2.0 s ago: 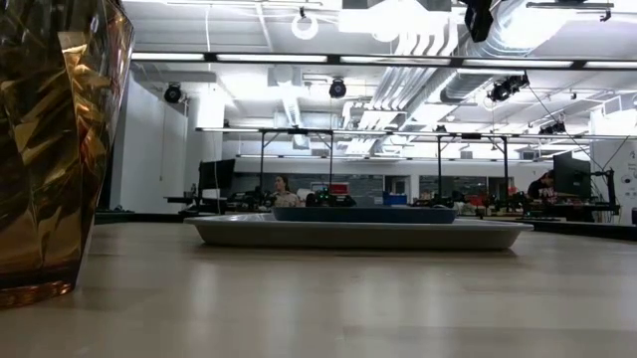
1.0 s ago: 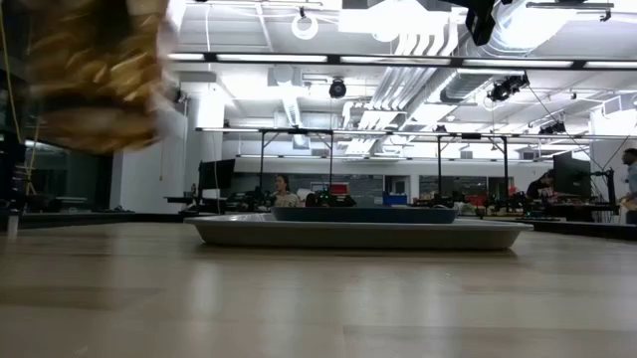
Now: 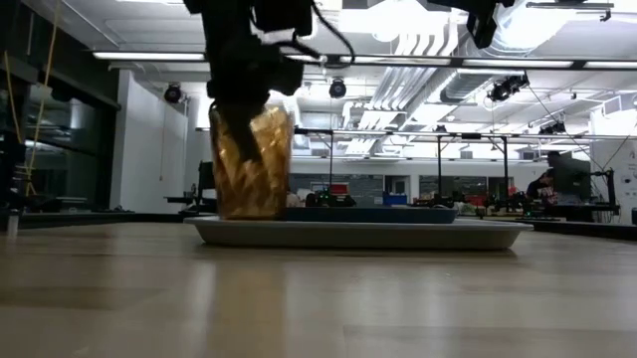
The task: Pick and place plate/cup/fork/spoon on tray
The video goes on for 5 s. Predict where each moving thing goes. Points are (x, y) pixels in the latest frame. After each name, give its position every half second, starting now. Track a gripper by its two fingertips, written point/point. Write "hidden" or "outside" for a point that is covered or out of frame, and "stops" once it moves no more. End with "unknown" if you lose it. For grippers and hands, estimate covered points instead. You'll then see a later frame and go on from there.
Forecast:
robot's left gripper: (247, 161)/(247, 161) (248, 170)/(249, 169) (247, 162)/(250, 158) (247, 92)/(258, 74) outside outside outside outside outside outside outside

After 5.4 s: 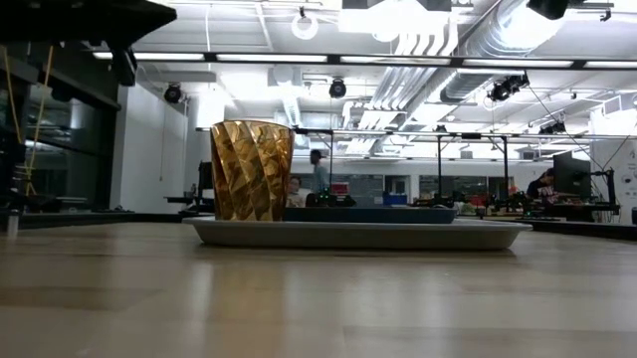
robot's left gripper: (177, 15)/(177, 15) (171, 43)/(171, 43) (162, 64)/(162, 64) (164, 92)/(164, 92) (165, 98)/(165, 98) stops
robot's right gripper: outside outside outside outside outside outside outside (537, 41)/(537, 41) (531, 70)/(531, 70) stops

